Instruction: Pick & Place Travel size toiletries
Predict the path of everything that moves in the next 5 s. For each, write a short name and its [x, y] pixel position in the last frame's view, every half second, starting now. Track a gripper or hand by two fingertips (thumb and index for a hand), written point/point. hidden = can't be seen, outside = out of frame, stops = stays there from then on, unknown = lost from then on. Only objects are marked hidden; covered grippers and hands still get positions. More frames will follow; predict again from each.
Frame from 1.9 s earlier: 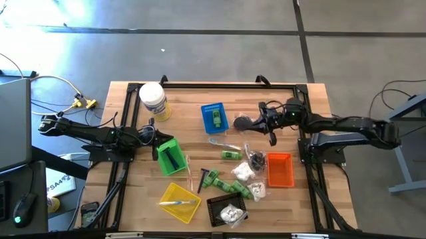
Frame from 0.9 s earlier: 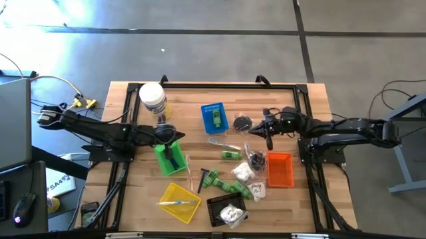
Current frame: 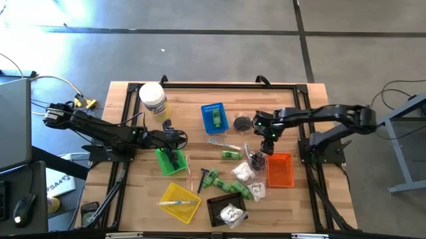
black item in clear bag: [258, 161] [258, 161] [258, 161] [255, 158] [245, 150] [233, 148] [234, 153] [234, 158] [254, 154] [267, 159] [280, 165]
robot's right gripper: [262, 149]/[264, 143] [264, 153]/[267, 147] [264, 156]/[266, 151] [260, 152]/[261, 152] [252, 140]/[252, 140] [232, 145]/[232, 145] [222, 148]/[222, 148] [241, 150]/[241, 150] [262, 147]/[262, 147] [279, 149]/[279, 149] [282, 154]/[282, 154]

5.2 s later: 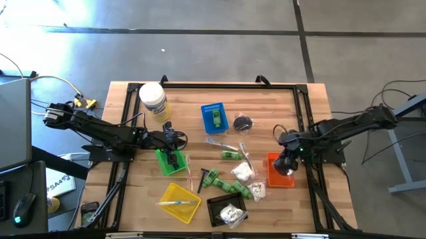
robot's left gripper: [187, 143]/[187, 143] [187, 143]/[187, 143] [187, 143]/[187, 143] [187, 143]/[187, 143] [187, 143]/[187, 143] [187, 143]/[187, 143] [189, 142]/[189, 142] [205, 144]/[205, 146] [219, 152]/[217, 163] [228, 152]/[226, 164] [229, 150]/[227, 161]
robot's right gripper: [280, 158]/[280, 158] [277, 161]/[277, 161] [277, 166]/[277, 161] [273, 164]/[272, 160] [253, 157]/[253, 157] [253, 148]/[253, 147] [254, 149]/[254, 149] [261, 146]/[261, 146] stops

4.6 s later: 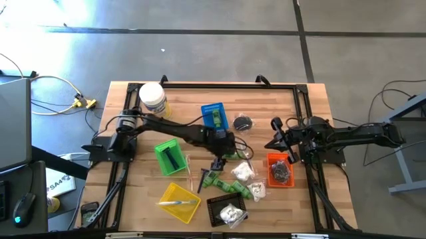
small green bottle: [232, 155] [232, 155] [232, 155] [231, 155] [228, 146] [218, 116] hidden hidden hidden [211, 121] [210, 121]
robot's left gripper: [229, 150]/[227, 162] [230, 150]/[228, 161] [231, 151]/[229, 161] [230, 153]/[229, 159] [227, 149]/[226, 156] [216, 111]/[217, 117] [211, 106]/[208, 110] [216, 115]/[211, 117] [212, 115]/[208, 117] [214, 115]/[208, 119] [213, 111]/[206, 115]

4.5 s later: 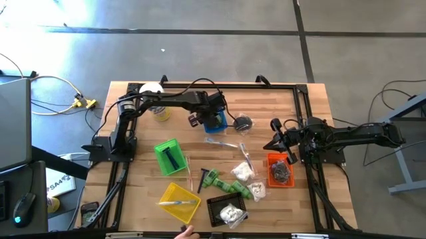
human hand: [182, 234]/[192, 226] [176, 238]/[183, 234] outside outside outside outside outside outside outside outside outside
robot's left gripper: [214, 115]/[208, 119] [213, 111]/[206, 115] [197, 119]/[196, 120] [184, 129]/[184, 129] [189, 136]/[189, 136] [187, 137]/[187, 137] [187, 138]/[187, 138] [189, 151]/[189, 151] [201, 166]/[200, 167] [206, 174]/[200, 176] [205, 171]/[199, 172]
robot's right gripper: [264, 148]/[264, 148] [264, 148]/[264, 148] [264, 147]/[264, 147] [265, 147]/[265, 147] [261, 144]/[261, 144] [257, 142]/[257, 142] stops

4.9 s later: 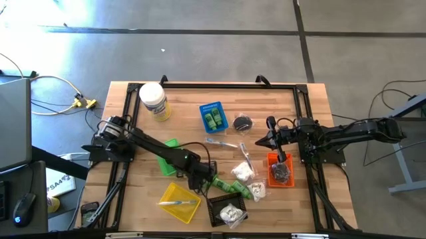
robot's left gripper: [206, 172]/[200, 172] [206, 175]/[200, 175] [203, 177]/[197, 177] [199, 176]/[198, 176] [202, 166]/[201, 166] [181, 153]/[180, 154] [168, 154]/[167, 154] [167, 154]/[166, 155] [170, 152]/[168, 153] [172, 150]/[167, 155] [175, 144]/[170, 150]

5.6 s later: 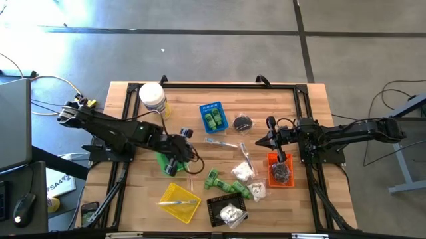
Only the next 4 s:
robot's left gripper: [194, 156]/[194, 156] [199, 157]/[199, 157] [194, 144]/[194, 144] [183, 133]/[183, 133] [179, 134]/[179, 134] stops
robot's right gripper: [255, 143]/[255, 143] [255, 143]/[255, 143] [255, 143]/[255, 143] [254, 142]/[254, 142] [250, 139]/[250, 139] [239, 137]/[239, 137] [229, 150]/[230, 143] stops

